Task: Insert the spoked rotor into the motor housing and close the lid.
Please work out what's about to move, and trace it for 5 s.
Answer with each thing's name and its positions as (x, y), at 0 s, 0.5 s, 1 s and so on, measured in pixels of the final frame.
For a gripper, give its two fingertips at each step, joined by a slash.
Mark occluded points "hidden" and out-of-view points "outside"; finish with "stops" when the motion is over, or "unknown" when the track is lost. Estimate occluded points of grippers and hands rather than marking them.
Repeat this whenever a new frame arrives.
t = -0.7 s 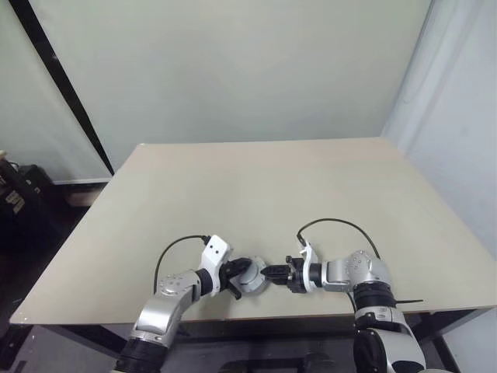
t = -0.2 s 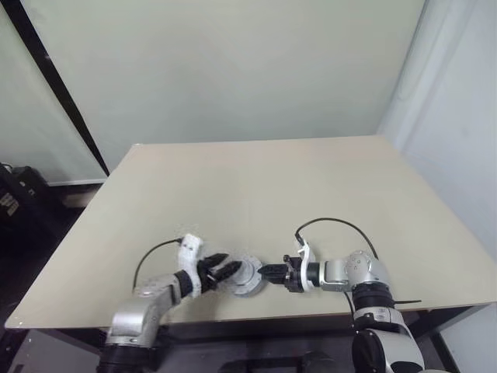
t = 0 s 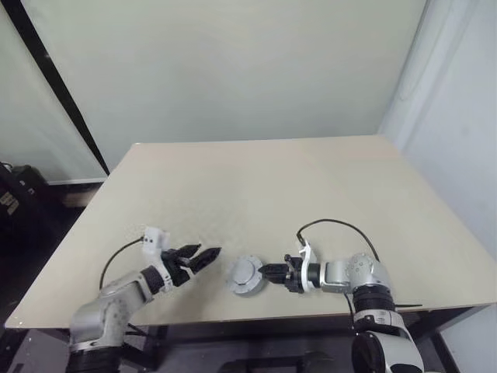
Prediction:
grey round motor housing with lid: (247, 275) (242, 261) (238, 256) (236, 258) (217, 254) (186, 246) (158, 243) (155, 249) (151, 253) (149, 257) (148, 260)
left gripper: (201, 245)/(221, 248) (216, 251)/(225, 251) (230, 255)/(233, 249) (233, 253)/(236, 245) (213, 248)/(217, 239) (183, 241)/(188, 231) (157, 239)/(163, 228) (154, 241)/(162, 232) (145, 243)/(156, 234) (135, 237)/(159, 230) (150, 222)/(182, 220)
right gripper: (258, 270)/(261, 275) (255, 257)/(257, 264) (252, 253)/(254, 261) (248, 254)/(251, 263) (248, 251)/(249, 264) (251, 247)/(247, 264) (254, 244)/(245, 265) (255, 246)/(247, 267) (256, 248)/(247, 269) (257, 246)/(248, 267) (260, 239)/(251, 257)

